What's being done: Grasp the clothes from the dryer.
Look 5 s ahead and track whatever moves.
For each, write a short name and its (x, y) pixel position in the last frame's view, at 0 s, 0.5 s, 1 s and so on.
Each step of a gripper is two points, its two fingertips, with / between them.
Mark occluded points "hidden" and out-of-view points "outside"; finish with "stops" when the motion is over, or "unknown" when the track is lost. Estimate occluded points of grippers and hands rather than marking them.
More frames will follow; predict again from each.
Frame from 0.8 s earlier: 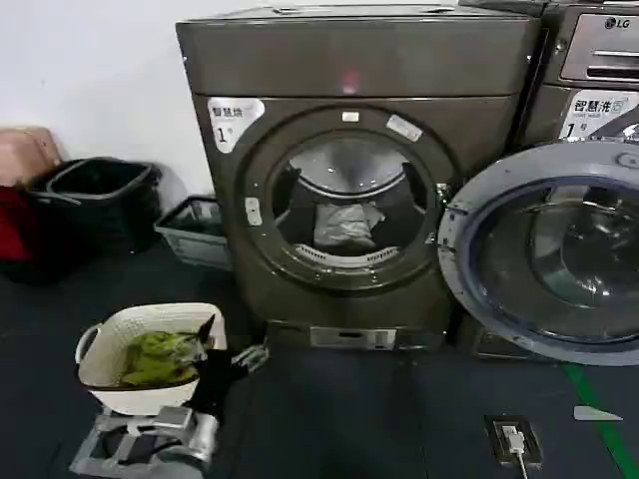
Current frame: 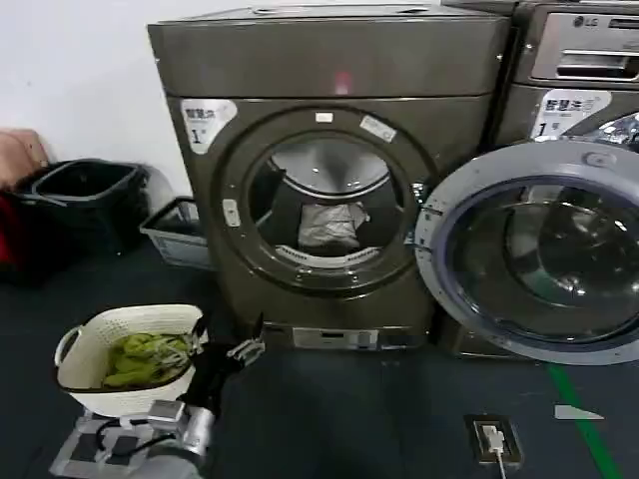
gray garment: (332, 227) (323, 227) (308, 228) (303, 229) (299, 231) (298, 242) (298, 250) (298, 262) (298, 274) (298, 285) (298, 297)

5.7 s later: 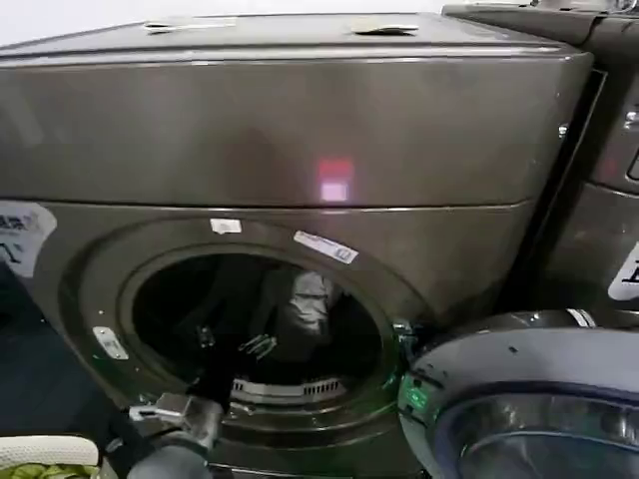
gray garment: (298, 312) (298, 312) (298, 312) (298, 312) (298, 313) (298, 314) (305, 316) (305, 310) (279, 282) stops
black two-finger gripper: (221, 302)/(275, 308) (248, 264)/(292, 269) (263, 259)/(303, 265) (281, 275)/(317, 275) (296, 292)/(329, 286) (299, 315)/(326, 304) (302, 311)/(318, 304) (300, 299)/(308, 296) (280, 259)/(287, 261) (272, 259)/(279, 260) (272, 259)/(279, 260)

